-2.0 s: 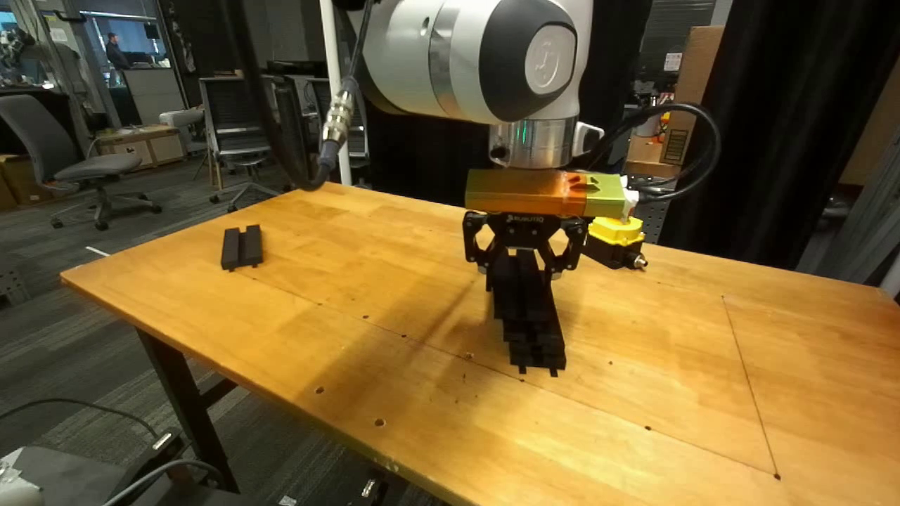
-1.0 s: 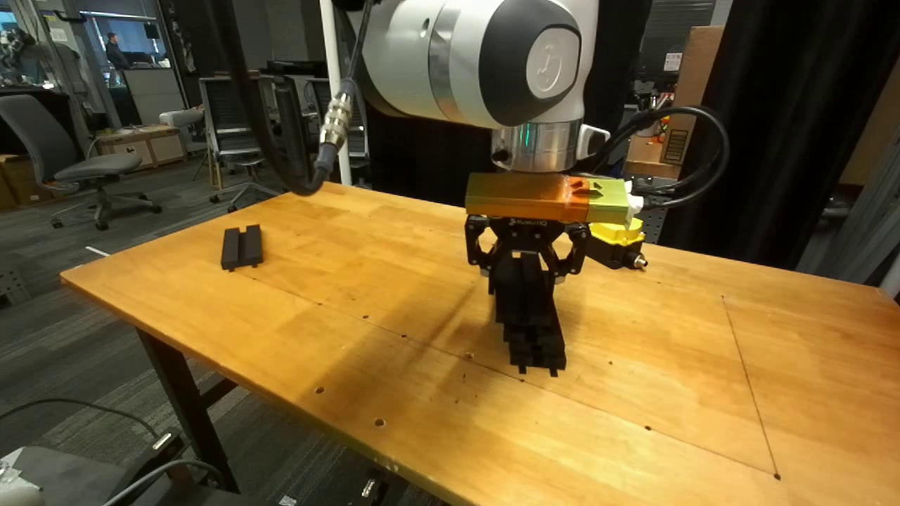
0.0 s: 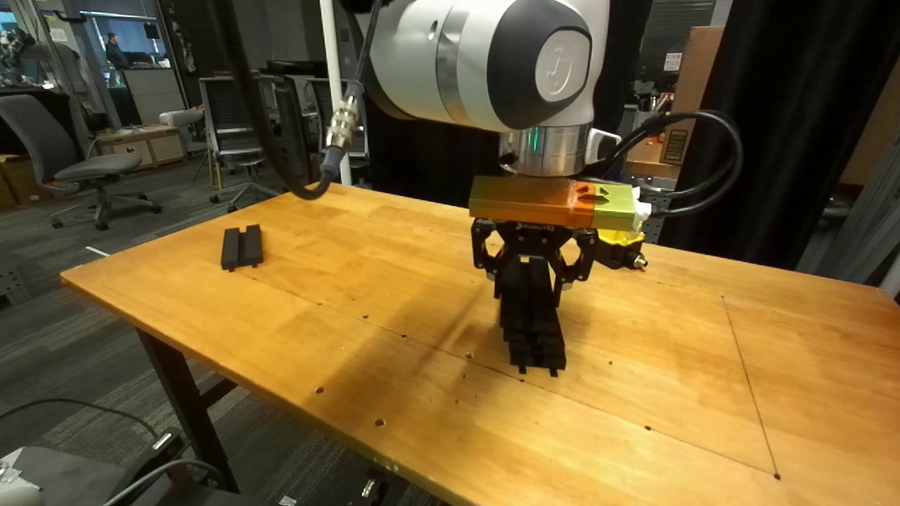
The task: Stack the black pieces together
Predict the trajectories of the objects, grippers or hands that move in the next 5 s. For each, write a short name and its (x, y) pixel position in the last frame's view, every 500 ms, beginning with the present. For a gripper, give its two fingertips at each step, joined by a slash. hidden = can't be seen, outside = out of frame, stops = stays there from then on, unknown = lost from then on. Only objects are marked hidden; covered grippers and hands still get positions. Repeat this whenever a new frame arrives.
gripper: (553, 303)/(501, 297) (552, 306)/(501, 299) (554, 304)/(504, 297) (556, 304)/(503, 297) (564, 297)/(496, 288) (537, 256)/(472, 254) (470, 209)/(411, 215) (434, 218)/(380, 225) (400, 219)/(351, 229) (343, 225)/(296, 238) (304, 225)/(255, 237)

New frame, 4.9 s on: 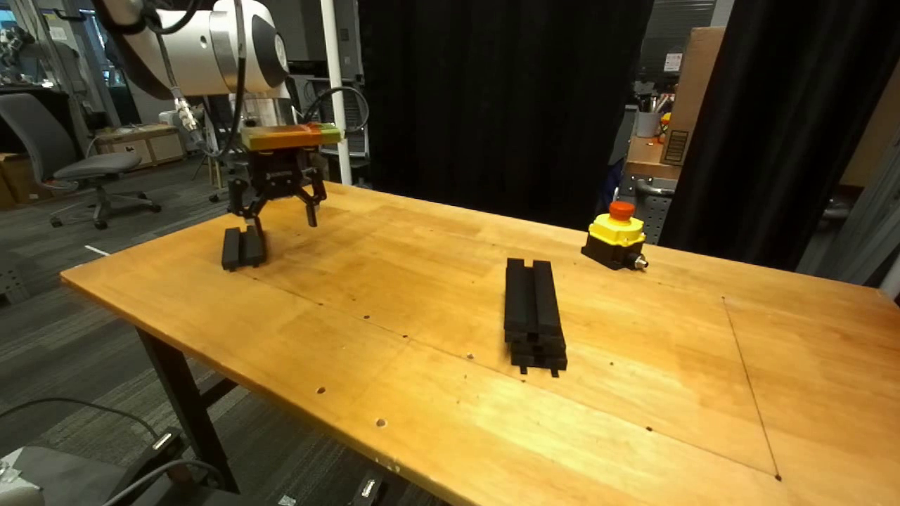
black track piece: (242, 247) (242, 247) (242, 247) (242, 247) (242, 247) (244, 247) (272, 244) (313, 231) (364, 212) (406, 202) (462, 223)
gripper: (312, 225)/(264, 237) (288, 226)/(237, 235) (274, 232)/(221, 238) (271, 235)/(220, 241) (272, 237)/(221, 243) (272, 243)/(221, 249) (278, 241)/(242, 246) (334, 229)/(300, 235) (385, 204)/(351, 211) (429, 203)/(390, 211) (488, 222)/(442, 228)

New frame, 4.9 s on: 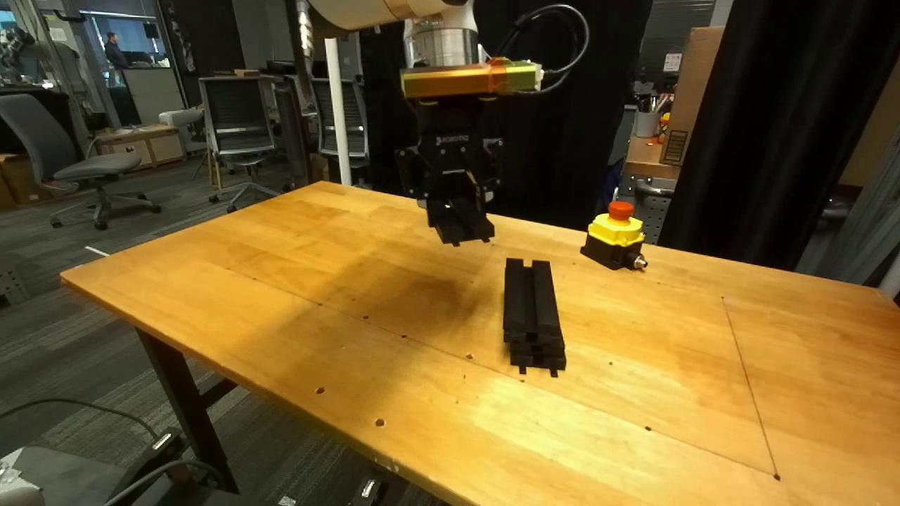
black track piece: (458, 219) (483, 245) (508, 259) (515, 269) (522, 280) (526, 284) stops
gripper: (481, 219)/(436, 225) (508, 245)/(459, 248) (533, 258)/(483, 259) (549, 270)/(498, 270) (545, 282)/(495, 280) (552, 287)/(502, 285) (553, 288)/(504, 285) (562, 285)/(499, 282) (567, 269)/(496, 263) (498, 224)/(418, 216) (360, 127)/(275, 140)

